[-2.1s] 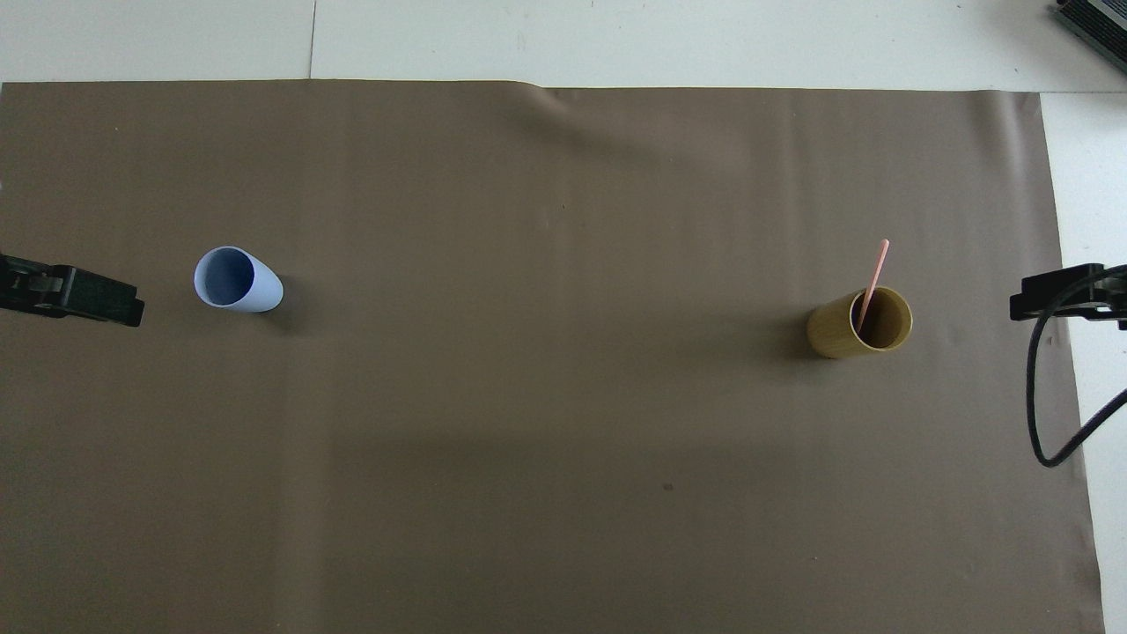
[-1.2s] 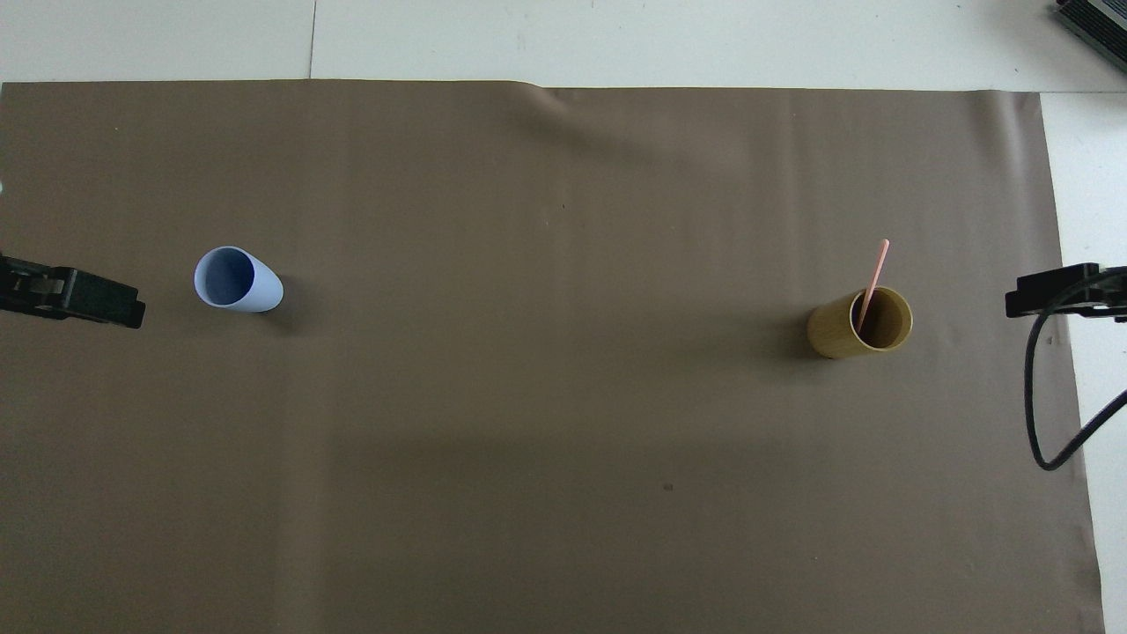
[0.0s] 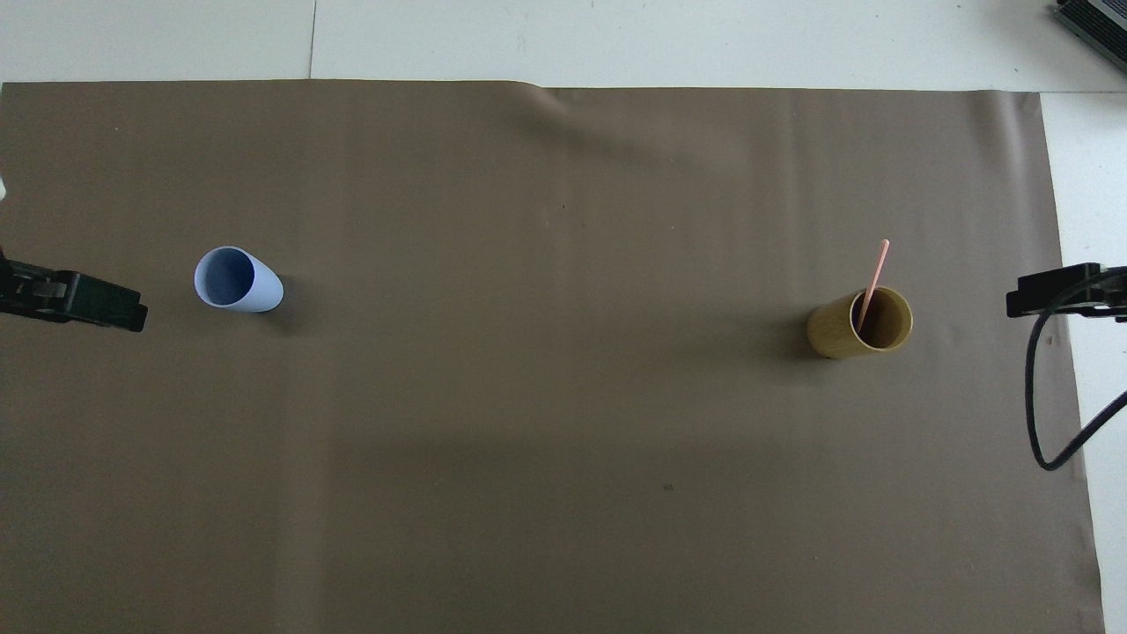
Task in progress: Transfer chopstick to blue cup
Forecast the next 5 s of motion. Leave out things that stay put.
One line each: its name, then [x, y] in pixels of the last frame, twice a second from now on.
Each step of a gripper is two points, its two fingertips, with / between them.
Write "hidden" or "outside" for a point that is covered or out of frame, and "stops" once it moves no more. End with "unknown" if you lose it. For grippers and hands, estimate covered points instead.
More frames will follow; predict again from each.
robot's left gripper: [130, 317]/[23, 303] [133, 317]/[26, 304] [133, 318]/[26, 304] [133, 318]/[26, 304] [129, 317]/[21, 304] [130, 292]/[23, 278] [150, 273]/[54, 262] [190, 260]/[109, 253] [206, 261]/[136, 256] [229, 273]/[166, 270] [220, 281]/[199, 280]

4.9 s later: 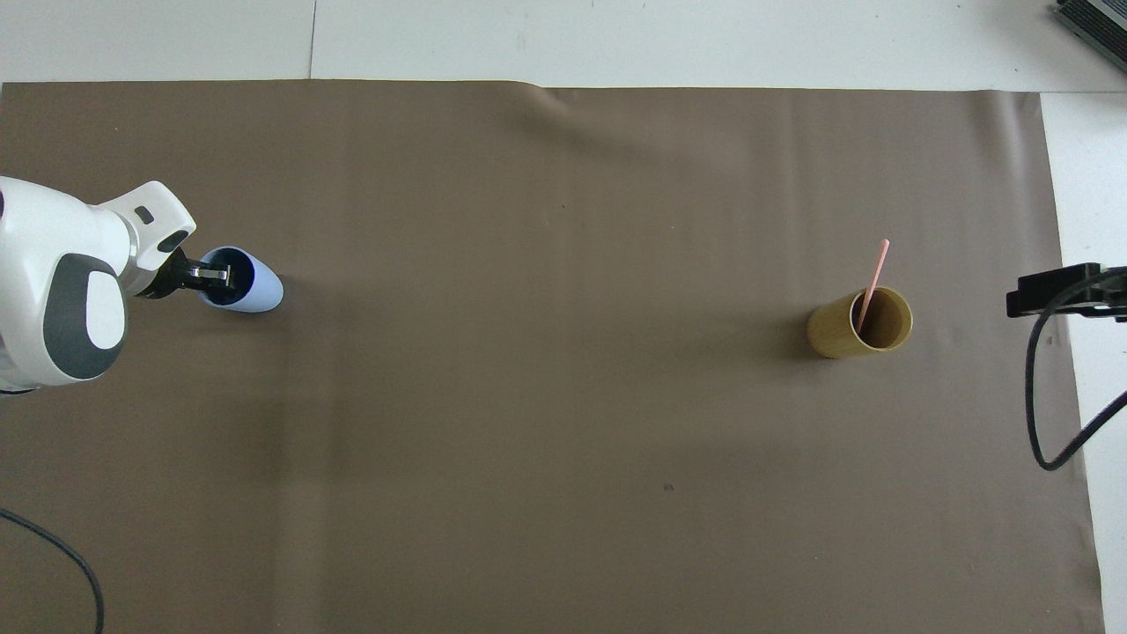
blue cup: [239, 280] [271, 275] [420, 296] [502, 334] [519, 350] stops
robot's left gripper: [223, 281]/[192, 279] [240, 275]/[237, 275] [390, 297]/[387, 297] [478, 337]/[475, 337] [496, 345]/[481, 346] [482, 308]/[414, 311] [274, 300]/[189, 293] [163, 288]/[62, 281] [128, 287]/[23, 281] [115, 291]/[10, 286] [115, 291]/[10, 286]
robot's right gripper: [1118, 308]/[1016, 304] [1118, 308]/[1016, 304] [1118, 308]/[1016, 304] [1118, 308]/[1016, 304] [1118, 308]/[1016, 304] [1118, 308]/[1016, 304] [1118, 304]/[1016, 301] [1022, 246]/[941, 273] [934, 244]/[867, 276] [911, 237]/[854, 270] [881, 242]/[855, 257]

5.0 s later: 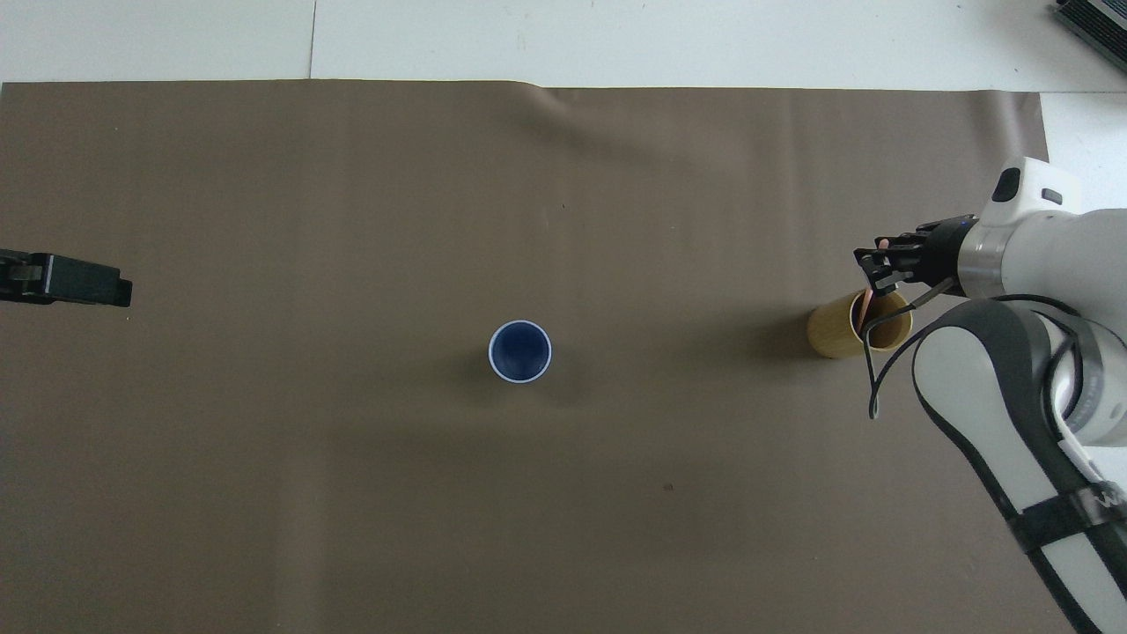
pink chopstick: [870, 289] [873, 289] [879, 282] [896, 276] [843, 289] [682, 314] [568, 315] [515, 310] [518, 310] hidden [509, 321]
robot's right gripper: [879, 243]/[857, 256] [874, 246]/[868, 249] [879, 234]/[873, 238] [921, 221]/[915, 224] [864, 228]/[857, 231] [684, 268]/[675, 270] [568, 257]/[559, 259] [511, 255]/[503, 257] [514, 256]/[506, 259] [518, 270]/[510, 272] [515, 286]/[482, 296]

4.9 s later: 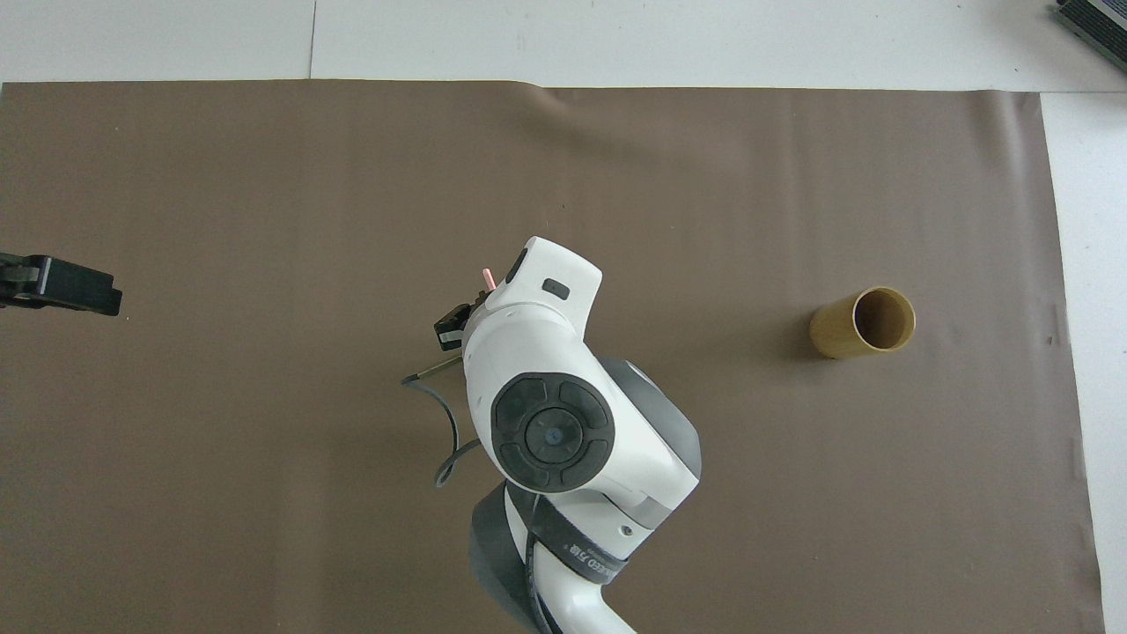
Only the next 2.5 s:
robot's right gripper: [505, 290]/[486, 296] [585, 247]/[506, 265] [751, 211]/[662, 211] [910, 243]/[813, 234] [1030, 291]/[928, 279] [1067, 321]/[967, 305]

